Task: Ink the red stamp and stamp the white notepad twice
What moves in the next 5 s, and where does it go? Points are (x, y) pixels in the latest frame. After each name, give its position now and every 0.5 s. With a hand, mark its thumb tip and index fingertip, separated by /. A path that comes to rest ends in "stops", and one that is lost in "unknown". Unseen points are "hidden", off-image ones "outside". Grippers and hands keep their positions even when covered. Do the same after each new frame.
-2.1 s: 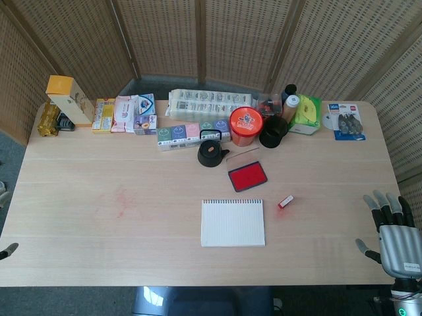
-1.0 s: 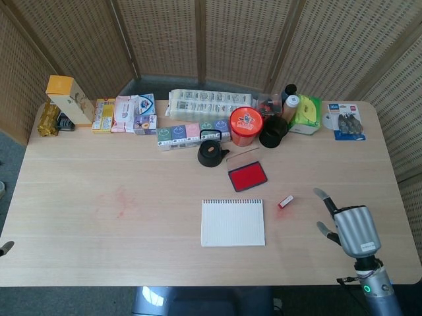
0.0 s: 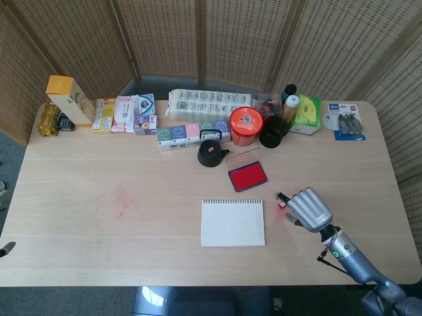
small red and white stamp: (286, 202) (286, 202) (286, 202) (286, 202) (285, 202) (285, 201) (278, 198) (256, 179) (237, 176) (236, 175) (241, 174)
left robot hand: (15, 243)/(7, 191) (17, 242)/(11, 190) (19, 243)/(14, 191) (21, 243)/(16, 192) (22, 244)/(18, 192) stops
right robot hand: (286, 214)/(276, 197) (285, 210)/(275, 196) (288, 207)/(279, 195) (291, 205)/(283, 194) (291, 203)/(285, 194) (291, 202)/(286, 195) (285, 200)/(281, 192) (260, 182)/(256, 172) (241, 178)/(237, 169) (240, 178)/(236, 169) (244, 176)/(241, 168)

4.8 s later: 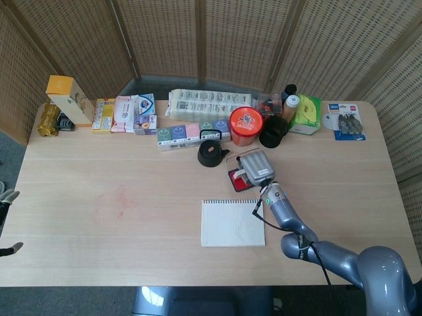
small red and white stamp: (240, 174) (241, 174) (241, 174) (240, 174) (235, 175) (234, 189) (238, 204) (247, 212) stops
left robot hand: (22, 244)/(19, 192) (24, 243)/(21, 192) (24, 243)/(20, 192) (24, 243)/(21, 192) (25, 244)/(23, 193) (27, 246)/(27, 195) (29, 247)/(29, 196) stops
right robot hand: (244, 176)/(241, 168) (245, 176)/(241, 168) (245, 176)/(241, 168) (243, 177)/(240, 169) (239, 178)/(235, 169) (238, 192)/(235, 183) (243, 206)/(239, 198) (250, 214)/(246, 206) stops

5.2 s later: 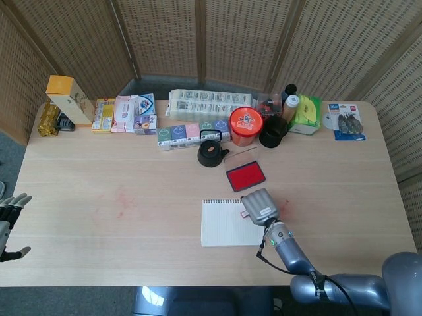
small red and white stamp: (247, 213) (234, 211) (221, 214) (218, 215) (222, 214) (222, 214) (222, 215) (227, 204) (256, 187) (276, 183) (282, 185)
right robot hand: (251, 215)/(246, 207) (237, 213)/(232, 205) (225, 215)/(219, 208) (222, 216)/(216, 209) (225, 215)/(219, 208) (226, 215)/(220, 208) (226, 216)/(220, 209) (230, 206)/(225, 197) (260, 190)/(257, 181) (280, 187)/(279, 177) (286, 189)/(286, 180)

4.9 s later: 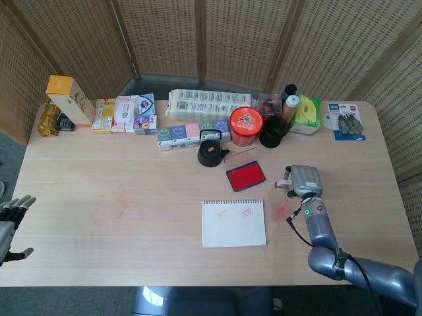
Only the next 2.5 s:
small red and white stamp: (283, 184) (281, 190) (282, 192) (284, 194) (284, 198) (284, 201)
right robot hand: (286, 188)/(286, 178) (285, 194)/(284, 184) (285, 196)/(284, 186) (287, 198)/(286, 188) stops

